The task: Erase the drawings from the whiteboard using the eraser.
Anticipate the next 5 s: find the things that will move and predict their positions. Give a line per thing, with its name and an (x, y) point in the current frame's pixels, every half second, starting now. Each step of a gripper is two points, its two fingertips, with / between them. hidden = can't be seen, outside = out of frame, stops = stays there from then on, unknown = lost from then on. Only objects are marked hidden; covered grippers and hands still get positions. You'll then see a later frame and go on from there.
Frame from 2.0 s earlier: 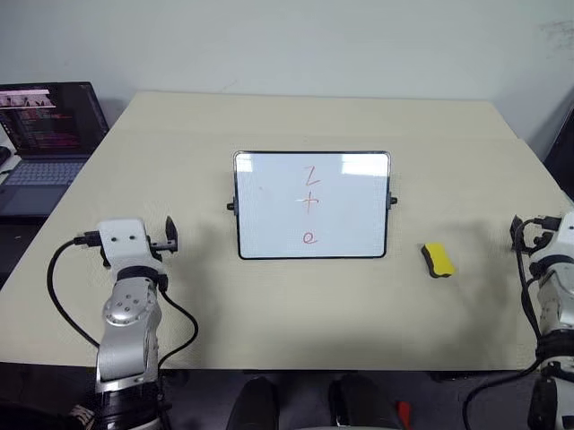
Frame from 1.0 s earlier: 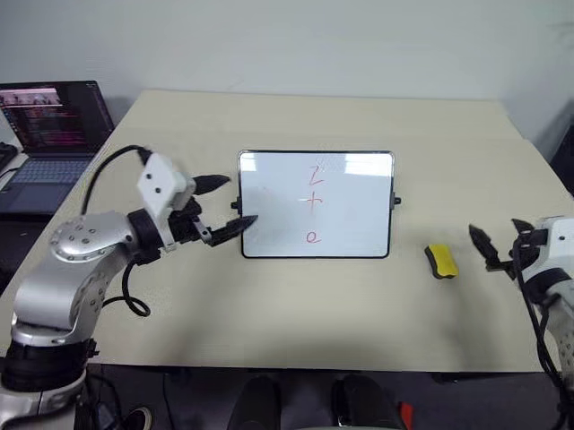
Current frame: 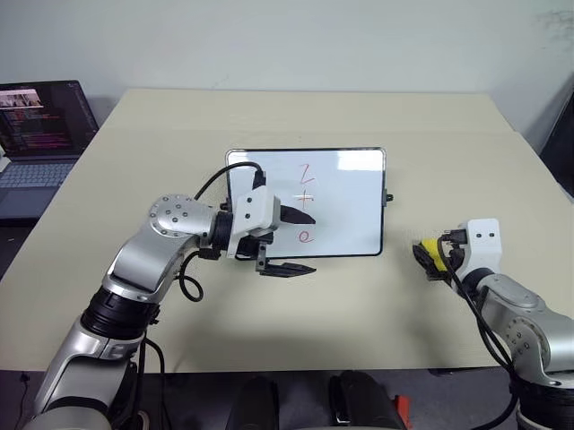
yellow and black eraser: (433, 255) (434, 255) (435, 255) (422, 248) (371, 209) (320, 170) (310, 163) (305, 184) (315, 170) (313, 178) (313, 185)
left gripper: (317, 222)/(317, 270) (314, 223)/(316, 270) (308, 226)/(312, 272) (284, 232)/(298, 270) (268, 216)/(287, 250) (252, 201)/(276, 231) (251, 198)/(276, 227) (254, 200)/(278, 230) (255, 203)/(280, 232) (257, 204)/(281, 234) (260, 205)/(283, 235)
right gripper: (413, 245)/(450, 234) (414, 243)/(448, 235) (419, 243)/(441, 239) (406, 239)/(428, 233) (357, 204)/(377, 195) (307, 169)/(326, 158) (297, 164)/(316, 151) (293, 186)/(309, 171) (302, 172)/(318, 158) (300, 182)/(315, 165) (300, 189)/(314, 172)

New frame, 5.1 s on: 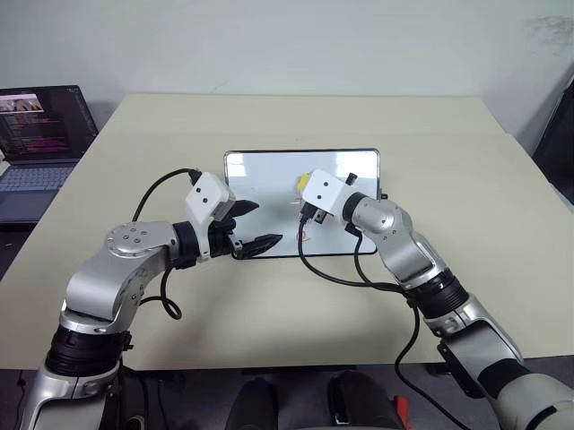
yellow and black eraser: (313, 186) (317, 178) (320, 165) (318, 161) (311, 183) (310, 181) (310, 180) (314, 202) (318, 193) (315, 208) (314, 199)
left gripper: (260, 205)/(283, 236) (262, 207)/(285, 237) (263, 207)/(286, 238) (264, 208)/(286, 238) (261, 211)/(284, 241) (249, 222)/(272, 251) (237, 233)/(260, 261) (238, 237)/(261, 265) (241, 235)/(263, 263) stops
right gripper: (300, 191)/(314, 174) (304, 182)/(318, 165) (307, 169)/(322, 152) (306, 166)/(320, 149) (298, 187)/(309, 169) (296, 186)/(306, 167) (295, 186)/(303, 165) (300, 208)/(304, 188) (303, 197)/(309, 178) (300, 214)/(305, 195) (300, 204)/(308, 186)

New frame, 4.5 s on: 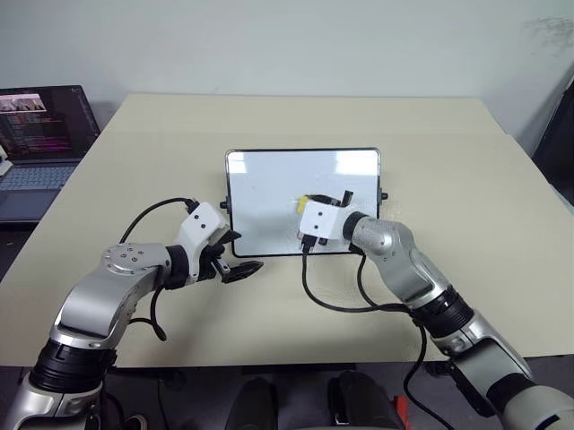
yellow and black eraser: (315, 208) (314, 199) (313, 189) (309, 195) (317, 189) (345, 233) (358, 269) (317, 228) (320, 222) (323, 215) (322, 217)
left gripper: (242, 236)/(265, 263) (243, 237)/(265, 265) (244, 239)/(266, 266) (245, 239)/(266, 267) (243, 241)/(265, 269) (236, 248)/(258, 277) (238, 251)/(260, 280) (242, 254)/(263, 285) stops
right gripper: (300, 214)/(305, 195) (300, 204)/(308, 186) (300, 195)/(312, 176) (296, 200)/(308, 182) (303, 192)/(317, 175) (324, 235)/(340, 218) (339, 271)/(350, 254) (302, 232)/(309, 213) (305, 226)/(311, 207) stops

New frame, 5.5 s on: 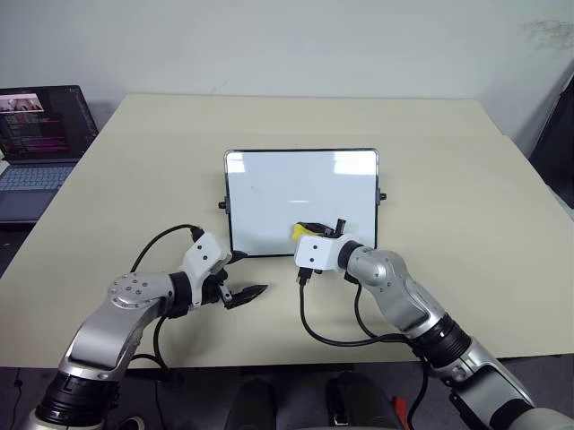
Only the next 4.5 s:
yellow and black eraser: (309, 235) (326, 236) (318, 233) (316, 237) (347, 235) (387, 233) (440, 242) (440, 256) (439, 259) (443, 262)
left gripper: (248, 254)/(268, 286) (250, 254)/(270, 286) (252, 254)/(272, 286) (252, 254)/(272, 286) (264, 247)/(284, 279) (310, 228)/(326, 266) (381, 217)/(390, 260) (377, 221)/(383, 265) (310, 219)/(331, 248) (217, 224)/(256, 232)
right gripper: (295, 242)/(297, 222) (313, 243)/(315, 224) (305, 240)/(307, 220) (303, 244)/(303, 225) (332, 240)/(337, 222) (366, 231)/(384, 217) (424, 236)/(446, 229) (426, 234)/(455, 228) (432, 226)/(473, 223) (445, 238)/(490, 238)

